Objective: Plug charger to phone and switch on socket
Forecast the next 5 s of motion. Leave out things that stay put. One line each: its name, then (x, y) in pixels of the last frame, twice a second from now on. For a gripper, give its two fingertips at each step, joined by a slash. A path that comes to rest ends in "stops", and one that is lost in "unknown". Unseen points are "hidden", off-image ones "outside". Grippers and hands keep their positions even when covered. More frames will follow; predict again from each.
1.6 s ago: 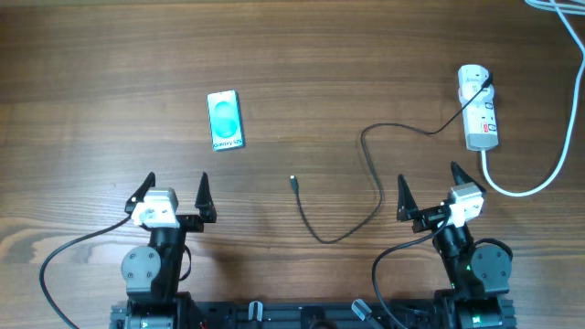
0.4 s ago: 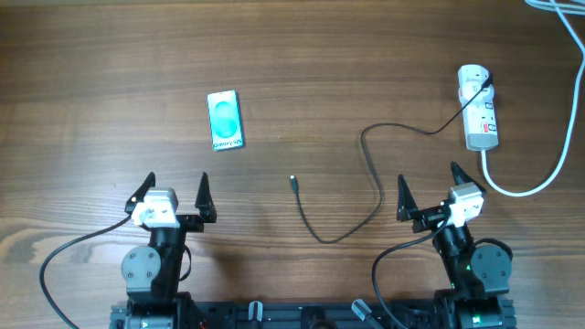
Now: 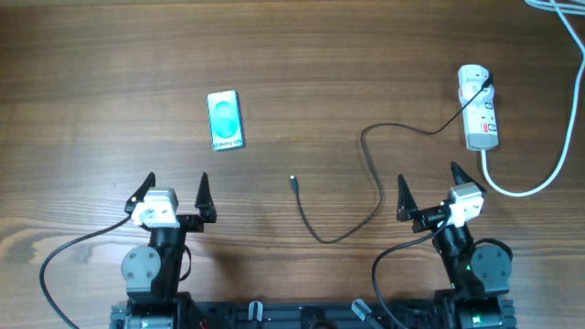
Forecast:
robot's left gripper: (154, 175)/(203, 176) (154, 175)/(203, 176) (154, 175)/(203, 176) (154, 175)/(203, 176) (154, 172)/(204, 174) (150, 175)/(199, 175) (171, 139)/(218, 139) (205, 142)/(207, 142) (226, 159)/(226, 159) (217, 163)/(224, 160) (203, 143)/(216, 138)

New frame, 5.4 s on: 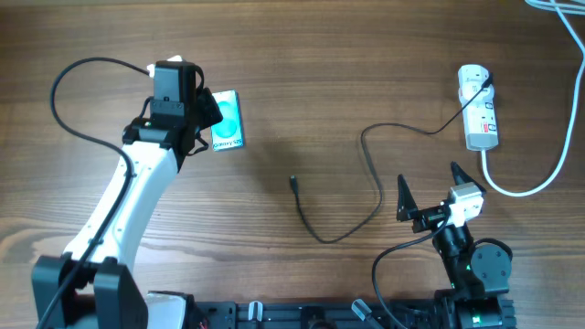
blue-screen smartphone: (226, 121) (226, 121) (226, 121) (226, 121) (225, 121) (224, 121) (229, 156) stops
robot's left gripper: (194, 107)/(206, 102) (187, 116)/(226, 101) (191, 121)/(229, 107) (202, 123)/(239, 111) (204, 134)/(236, 124) (206, 133)/(237, 131) (207, 173)/(243, 168) (205, 156)/(243, 146) (211, 156)/(248, 151) (209, 154)/(245, 151) (205, 153)/(245, 150)

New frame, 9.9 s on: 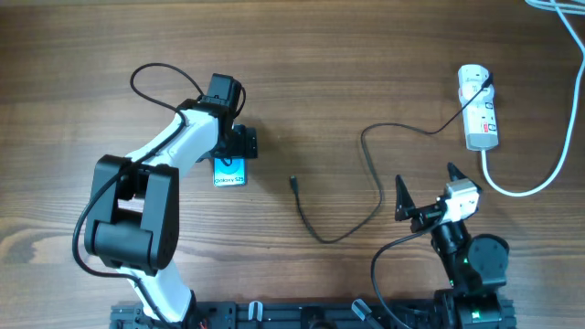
blue-screen smartphone: (229, 156) (229, 156) (229, 156) (229, 156) (229, 156) (229, 156) (230, 156) (236, 153) (243, 150) (250, 146) (260, 141)
robot's left gripper: (205, 152)/(245, 150) (205, 152)/(245, 150) (205, 151)/(245, 149) (207, 140)/(243, 136) (205, 162)/(241, 152) (205, 161)/(243, 153) (209, 158)/(244, 155) (210, 158)/(244, 155) (214, 159)/(241, 156) (239, 153)/(261, 142) (246, 146)/(266, 136)
robot's right gripper: (398, 177)/(446, 165) (396, 178)/(443, 166) (401, 176)/(450, 163) (401, 176)/(450, 163) (401, 176)/(450, 163) (401, 176)/(450, 163) (401, 176)/(450, 163) (401, 175)/(453, 159) (395, 178)/(444, 160) (361, 137)/(391, 106) (288, 154)/(301, 148)

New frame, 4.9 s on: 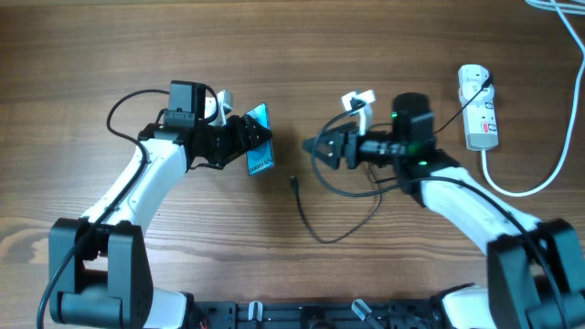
blue-screen smartphone: (257, 140) (273, 146) (268, 131) (262, 115) (260, 104) (258, 99) (262, 117) (276, 159) (290, 200) (300, 213) (311, 227)
robot's left gripper: (246, 147)/(266, 136) (261, 152)/(282, 143) (253, 133)/(277, 120) (269, 97)/(272, 106) (276, 97)/(280, 103) (269, 94)/(271, 96) (266, 95)/(267, 95) (263, 135)/(264, 135) (291, 195)/(292, 194) (298, 206)/(299, 206) (312, 222)/(312, 221)
robot's right gripper: (303, 145)/(317, 138) (269, 159)/(281, 156) (282, 137)/(283, 137) (276, 129)/(276, 129) (276, 116)/(276, 116) (275, 107)/(275, 107) (268, 116)/(269, 115) (311, 112)/(325, 125) (346, 124)/(372, 147) (354, 117)/(368, 152) (361, 115)/(361, 155)

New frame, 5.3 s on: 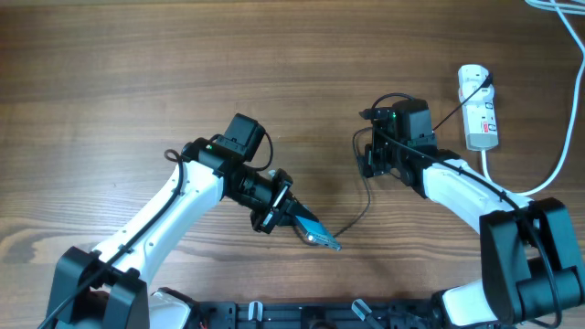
blue-screen smartphone: (313, 227) (313, 227) (312, 222) (304, 206) (304, 206) (273, 200) (234, 194) (232, 167) (230, 140) (235, 133) (232, 129)
robot's left gripper: (314, 222)/(315, 222) (314, 222)/(315, 222) (318, 222)/(319, 222) (313, 202)/(313, 202) (313, 202)/(313, 202) (285, 198)/(285, 198) (231, 179)/(231, 179) (223, 192)/(223, 192) (243, 130)/(244, 130) (246, 128)/(247, 128) (241, 123)/(241, 122)
robot's right gripper: (362, 115)/(360, 155) (362, 115)/(360, 155) (362, 115)/(360, 155) (362, 115)/(360, 155) (362, 115)/(360, 155) (362, 115)/(360, 155) (362, 115)/(360, 155) (362, 115)/(360, 155) (362, 115)/(360, 155) (362, 113)/(360, 153) (358, 122)/(379, 153)

